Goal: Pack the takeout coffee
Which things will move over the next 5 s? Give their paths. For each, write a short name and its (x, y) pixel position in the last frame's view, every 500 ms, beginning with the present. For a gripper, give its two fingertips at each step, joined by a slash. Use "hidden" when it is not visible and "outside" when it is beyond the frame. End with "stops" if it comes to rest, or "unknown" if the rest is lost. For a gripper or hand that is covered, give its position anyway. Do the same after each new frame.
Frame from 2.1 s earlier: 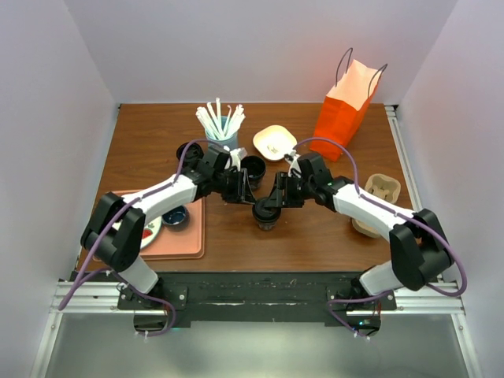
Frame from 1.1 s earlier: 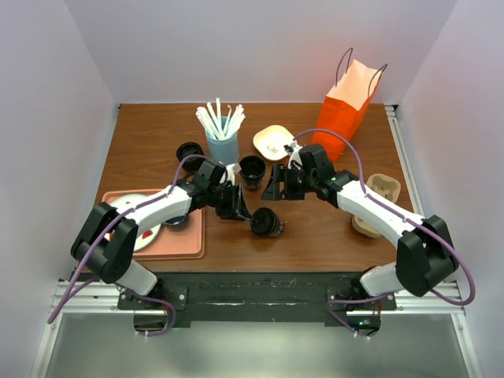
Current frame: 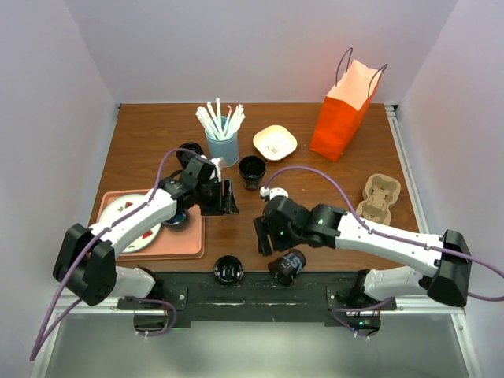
dark translucent coffee cup: (287, 267) (286, 271) (281, 257) (273, 227) (273, 214) stops
black cup lid: (228, 270) (228, 270) (228, 270) (228, 270) (228, 270) (228, 270) (230, 268) (240, 255) (251, 222) (262, 189) (270, 164)
robot's left gripper: (222, 212)/(237, 212) (216, 215)/(233, 214) (214, 215)/(231, 215) (212, 216)/(228, 220) (236, 250)/(247, 257) (231, 260)/(243, 265) (237, 262)/(247, 264) (252, 260)/(253, 260) (256, 233)/(256, 233) (262, 183)/(262, 182) (271, 165)/(271, 165)
robot's right gripper: (260, 250)/(279, 242) (279, 277)/(298, 263) (289, 261)/(289, 261) (287, 216)/(287, 216) (285, 212)/(287, 212) (280, 207)/(293, 208) (290, 181)/(304, 181) (294, 182)/(308, 180) (287, 183)/(298, 179) (278, 189)/(283, 185) (278, 167)/(281, 170)

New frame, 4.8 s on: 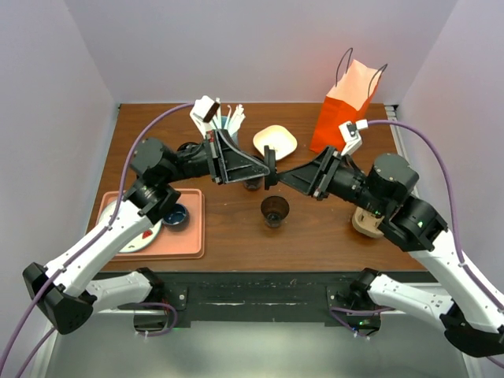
black cup lid: (270, 167) (271, 159) (271, 150) (272, 146) (272, 144) (268, 145) (278, 191) (276, 201) (275, 206) stops
robot's left gripper: (269, 168)/(269, 168) (271, 161)/(270, 161) (270, 151)/(270, 151) (269, 150)/(269, 151) (272, 150)/(268, 157) (236, 158)/(254, 158) (225, 188)/(240, 185) (244, 201)/(255, 201) (249, 205)/(259, 205) stops
robot's right gripper: (277, 174)/(281, 175) (290, 157)/(290, 163) (284, 152)/(284, 161) (279, 151)/(279, 157) (276, 150)/(276, 150) (283, 145)/(283, 145) (291, 190)/(291, 190) (287, 198)/(287, 198) (284, 198)/(284, 198) (285, 202)/(285, 202) (285, 203)/(285, 203)

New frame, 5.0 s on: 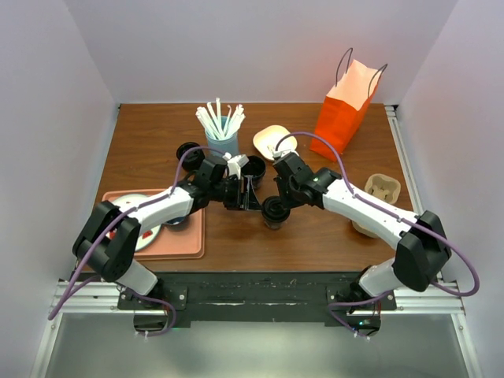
robot's right gripper: (286, 203)/(286, 203) (285, 206)/(285, 206) (286, 207)/(286, 207) (279, 207)/(287, 205) (277, 204)/(287, 203) (280, 206)/(291, 204) (279, 200)/(300, 198) (290, 204)/(306, 207) (282, 210)/(294, 212) (281, 215)/(291, 217) (281, 216)/(288, 217)

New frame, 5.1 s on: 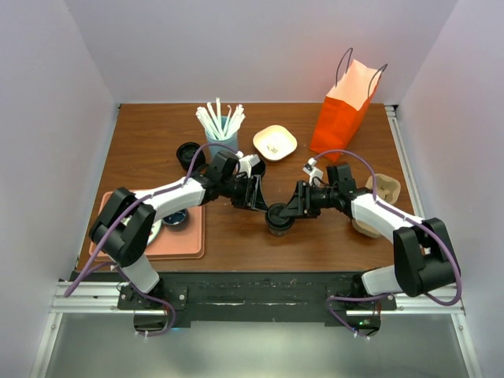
robot's left gripper: (258, 209)/(267, 210) (255, 208)/(266, 209) (261, 209)/(272, 212) (265, 214)/(273, 216) (265, 213)/(273, 215) stops
robot's right gripper: (281, 216)/(288, 217) (279, 217)/(285, 218) (279, 217)/(284, 218) (278, 216)/(285, 217) (279, 201)/(290, 204) (291, 205)/(298, 207) (290, 219)/(295, 221) (293, 222)/(294, 223) (297, 215)/(300, 217) (294, 209)/(299, 211) (291, 208)/(293, 209)

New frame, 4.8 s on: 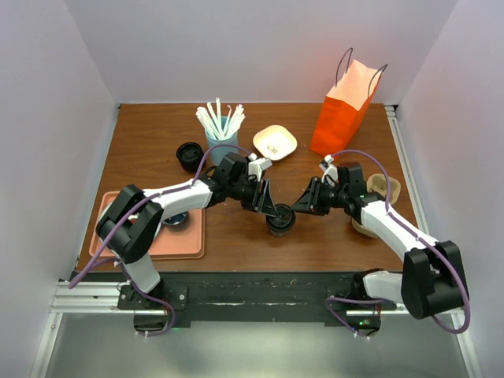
robot's right gripper: (291, 208)/(295, 210) (292, 209)/(293, 209) (292, 210)/(294, 211) (293, 209)/(294, 210) (296, 208)/(303, 211) (297, 206)/(303, 208) (293, 210)/(297, 211) (293, 213)/(296, 214) (298, 209)/(303, 211) (295, 226)/(299, 229) (293, 224)/(296, 227)

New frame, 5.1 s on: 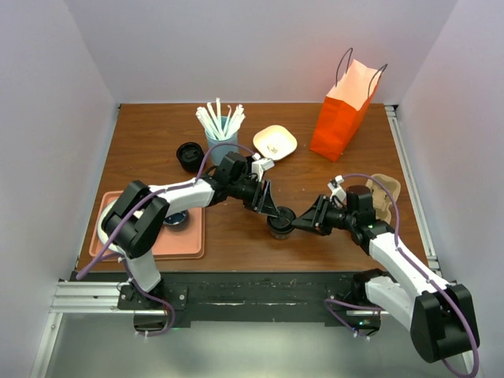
robot's right gripper: (292, 223)/(295, 226) (293, 226)/(295, 227) (295, 227)/(296, 228) (296, 228)/(297, 229) (300, 220)/(305, 223) (300, 216)/(305, 219) (299, 213)/(303, 215) (295, 213)/(298, 214) (297, 217)/(298, 218) (297, 212)/(301, 214) (297, 221)/(302, 224)

